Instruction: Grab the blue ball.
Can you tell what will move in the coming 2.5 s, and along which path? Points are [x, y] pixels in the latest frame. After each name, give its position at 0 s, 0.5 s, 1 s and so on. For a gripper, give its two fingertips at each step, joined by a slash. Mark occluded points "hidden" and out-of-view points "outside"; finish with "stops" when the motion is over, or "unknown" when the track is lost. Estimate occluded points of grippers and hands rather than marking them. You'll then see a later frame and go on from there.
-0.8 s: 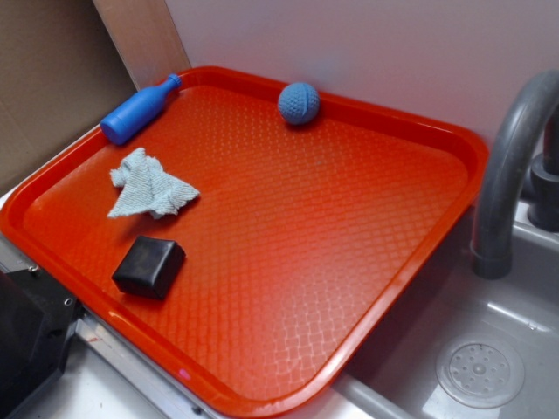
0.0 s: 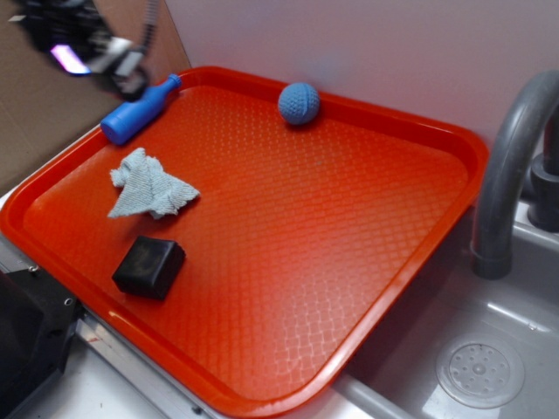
robot's right gripper: [91, 71]/[134, 89] [171, 75]/[211, 89] [202, 79]/[246, 94] [283, 93]/[327, 112] [274, 88]/[324, 109] [286, 108]/[329, 126]

